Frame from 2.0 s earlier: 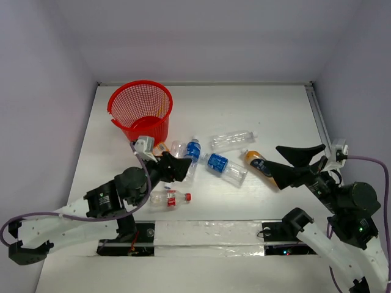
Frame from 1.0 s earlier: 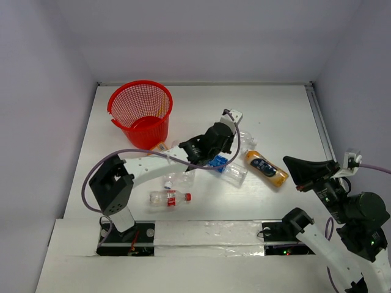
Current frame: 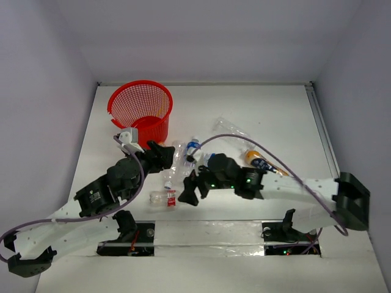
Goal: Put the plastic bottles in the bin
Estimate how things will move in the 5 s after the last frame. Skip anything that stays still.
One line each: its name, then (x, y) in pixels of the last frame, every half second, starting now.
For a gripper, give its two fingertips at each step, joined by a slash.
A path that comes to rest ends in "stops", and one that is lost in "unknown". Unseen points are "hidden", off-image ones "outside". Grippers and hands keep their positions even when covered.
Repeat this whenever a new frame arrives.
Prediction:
clear bottle with red label and cap: (169, 198) (169, 198) (171, 203) (174, 208) (179, 187) (186, 117) (150, 83) (151, 112) (150, 119) (141, 129) (141, 129)
robot's left gripper: (158, 149)/(174, 147) (139, 139)/(154, 136) (138, 135)/(153, 133) (136, 125)/(152, 123) (141, 131)/(156, 130) (152, 156)/(166, 152) (155, 168)/(174, 162) (160, 166)/(177, 161) (161, 163)/(179, 159) (163, 163)/(181, 160) (167, 157)/(180, 155)
robot's right gripper: (178, 197)/(186, 184) (155, 199)/(163, 181) (155, 213)/(162, 194) (160, 211)/(165, 197) (164, 189)/(172, 175) (178, 104)/(191, 95) (139, 66)/(152, 63) (136, 83)/(154, 78) (167, 103)/(179, 98) (193, 139)/(208, 134) (207, 161)/(225, 156)

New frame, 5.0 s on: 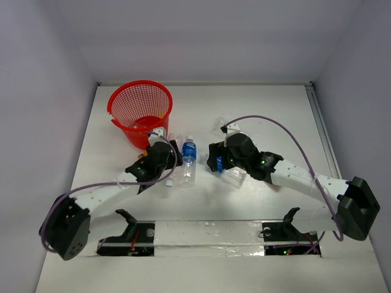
slim clear bottle: (173, 159) (173, 130) (150, 85) (135, 85) (148, 112) (153, 116) stops
wide blue-label water bottle: (225, 168) (224, 165) (221, 164) (222, 146) (205, 129) (164, 89) (137, 95) (137, 115) stops
small orange juice bottle: (153, 153) (153, 153) (153, 153) (153, 153) (155, 162) (138, 165) (134, 157) hidden (137, 152) stops
robot's left gripper: (167, 157)/(180, 155) (167, 136)/(181, 134) (142, 84)/(157, 78) (126, 85)/(142, 79) (123, 90)/(145, 82) (135, 113)/(141, 111) (138, 135)/(145, 133) (156, 151)/(167, 148) (143, 160)/(153, 150) (124, 166)/(133, 149) (128, 163)/(137, 148)
robot's right gripper: (207, 161)/(225, 156) (212, 162)/(230, 157) (214, 170)/(228, 164) (215, 156)/(228, 152) (196, 139)/(206, 132) (153, 94)/(164, 89) (129, 98)/(144, 95) (154, 95)/(160, 93) (189, 130)/(192, 129) (193, 136)/(199, 134) (192, 143)/(197, 140)

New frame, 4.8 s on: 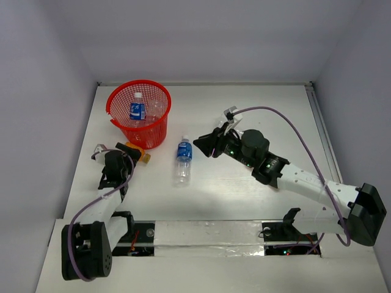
slim blue-label water bottle: (183, 161) (186, 161) (185, 160) (187, 160) (191, 158) (198, 146) (192, 118) (173, 104) (151, 94) (141, 103) (138, 111)
small orange juice bottle: (137, 152) (136, 153) (135, 153) (136, 154) (135, 142) (126, 103) (128, 96) (135, 109) (142, 125) (145, 131) (146, 132)
robot's left gripper: (127, 166)/(137, 150) (129, 162)/(137, 148) (128, 156)/(134, 147) (129, 161)/(135, 151) (133, 152)/(140, 145) (114, 99)/(126, 93) (114, 99)/(128, 93) (111, 101)/(134, 93) (111, 98)/(129, 90) (114, 99)/(131, 93) (130, 98)/(138, 95)
robot's right gripper: (193, 141)/(198, 138) (187, 148)/(197, 143) (184, 155)/(201, 151) (175, 155)/(192, 152) (183, 159)/(194, 158) (189, 143)/(199, 141) (186, 120)/(196, 117) (156, 81)/(168, 81) (136, 78)/(147, 79) (134, 99)/(151, 97) (157, 84)/(160, 84)

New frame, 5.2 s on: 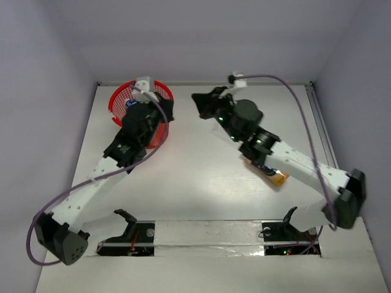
tall orange bottle with dark label: (266, 167) (264, 167) (265, 167) (266, 167) (265, 165) (230, 172) (210, 174) (196, 149) (165, 120) (135, 94) (117, 92)
large clear bottle: (235, 134) (235, 134) (235, 134) (235, 134) (235, 134) (235, 132) (234, 135) (233, 138) (233, 139) (226, 143) (224, 137)
robot's left gripper: (171, 100)/(173, 100) (237, 150)/(248, 151) (249, 162)/(270, 157) (249, 166)/(270, 159) (248, 166)/(267, 159) (225, 170)/(239, 167) (207, 173)/(216, 171) (194, 147)/(205, 145) (163, 117)/(174, 114) (129, 94)/(139, 89) (107, 91)/(117, 84)
robot's right gripper: (194, 92)/(194, 92) (267, 121)/(267, 121) (264, 133)/(277, 133) (261, 141)/(274, 138) (256, 144)/(273, 140) (247, 147)/(265, 142) (228, 135)/(246, 132) (220, 124)/(236, 116) (218, 137)/(230, 127) (212, 139)/(220, 135) (210, 131)/(218, 128)

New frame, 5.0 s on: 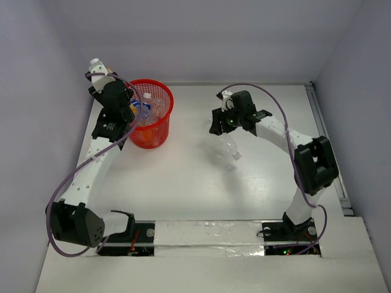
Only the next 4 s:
slim blue-label water bottle: (141, 110) (143, 112) (146, 111) (150, 111) (151, 111) (152, 112) hidden (152, 112) (152, 112)
tall orange bottle with dark label: (117, 92) (123, 102) (126, 106) (129, 105) stops
large clear bottle: (224, 138) (216, 127) (194, 111) (165, 92) (145, 93) (145, 99) (147, 104) stops
robot's left gripper: (107, 91)/(117, 85) (114, 100)/(124, 95) (113, 106)/(135, 97) (103, 92)/(127, 78) (113, 114)/(134, 103) (112, 114)/(133, 104) (110, 116)/(132, 104) (107, 118)/(129, 107) (110, 129)/(133, 121)
robot's right gripper: (210, 132)/(218, 128) (206, 120)/(214, 115) (188, 101)/(195, 96) (164, 75)/(171, 75) (134, 86)/(144, 84) (142, 94)/(152, 91) (140, 106)/(155, 100) (149, 94)/(168, 88) (226, 125)/(226, 125)

